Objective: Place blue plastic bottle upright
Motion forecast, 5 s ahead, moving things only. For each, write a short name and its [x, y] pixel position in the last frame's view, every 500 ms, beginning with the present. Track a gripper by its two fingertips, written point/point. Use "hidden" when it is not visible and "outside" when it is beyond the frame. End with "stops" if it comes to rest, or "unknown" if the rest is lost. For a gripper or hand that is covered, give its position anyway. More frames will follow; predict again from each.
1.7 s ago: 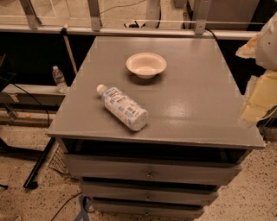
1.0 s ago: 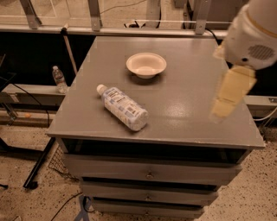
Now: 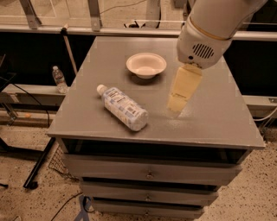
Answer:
clear plastic bottle with blue and white label: [123, 108] [123, 108] [123, 108] [123, 108] [123, 108] [123, 108] [123, 108] [122, 108] [120, 110] [120, 106] [123, 99]
robot gripper with yellow fingers: [172, 116]/[184, 57] [153, 104]/[177, 57] [135, 99]/[169, 62] [117, 101]/[159, 70] [107, 105]/[152, 74] [101, 108]/[146, 77] [97, 111]/[139, 83] [97, 113]/[130, 89] [103, 113]/[121, 95] [103, 110]/[121, 94] [105, 103]/[123, 87]

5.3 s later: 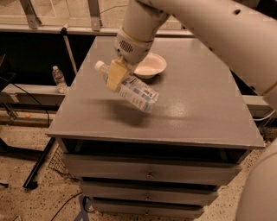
clear plastic bottle with blue and white label: [129, 87] [128, 86] [126, 83] [121, 76] [119, 72] [119, 70] [119, 70] [118, 71] [119, 71] [118, 73] [118, 75]
robot gripper with yellow fingers: [111, 90]/[126, 76] [111, 89]/[126, 75] [109, 86]/[122, 72] [106, 79]/[118, 64] [106, 76]/[117, 58] [107, 75]/[117, 55] [106, 75]/[116, 55] [106, 74]/[118, 56] [107, 75]/[119, 57] [106, 77]/[119, 59] [106, 79]/[119, 61]

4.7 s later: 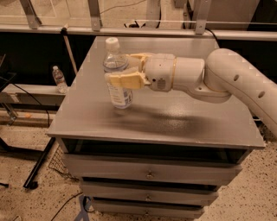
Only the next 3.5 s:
clear plastic bottle with blue and white label: [118, 74] [118, 76] [117, 78] [117, 80] [116, 80] [116, 80] [119, 80] [119, 79]
robot gripper with yellow fingers: [106, 78]/[119, 60] [106, 79]/[119, 62] [106, 81]/[119, 64] [106, 82]/[119, 66] [104, 83]/[117, 66] [104, 87]/[119, 63] [107, 100]/[129, 56] [116, 95]/[138, 52]

